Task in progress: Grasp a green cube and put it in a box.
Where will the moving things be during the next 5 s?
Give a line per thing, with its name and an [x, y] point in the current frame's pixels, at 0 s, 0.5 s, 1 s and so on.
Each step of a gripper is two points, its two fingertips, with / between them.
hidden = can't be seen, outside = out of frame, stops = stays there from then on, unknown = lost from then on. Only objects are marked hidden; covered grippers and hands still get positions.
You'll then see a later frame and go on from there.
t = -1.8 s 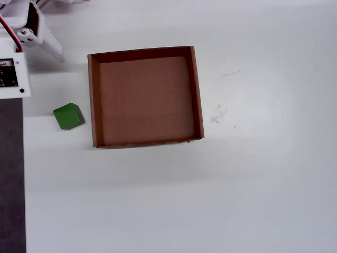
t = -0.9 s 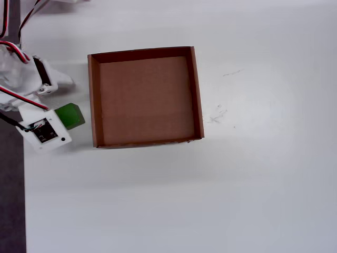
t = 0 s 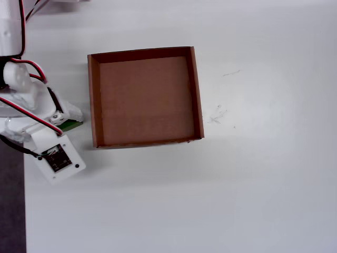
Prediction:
green cube: [69, 116] [69, 116] [68, 116] [68, 115] [68, 105] [83, 88] [119, 83] [125, 81] [129, 80] stops
white gripper: [82, 117]/[54, 132] [87, 113]/[58, 130] [84, 112]/[57, 127] [82, 110]/[56, 122] [82, 100]/[57, 113] [98, 85]/[73, 100] [131, 75]/[109, 93] [136, 73]/[115, 92] [140, 72]/[118, 92] [135, 71]/[111, 91] [109, 58]/[84, 72]

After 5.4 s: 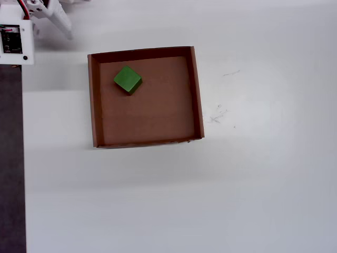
white gripper: [71, 36]/[45, 40] [68, 43]/[42, 42] stops

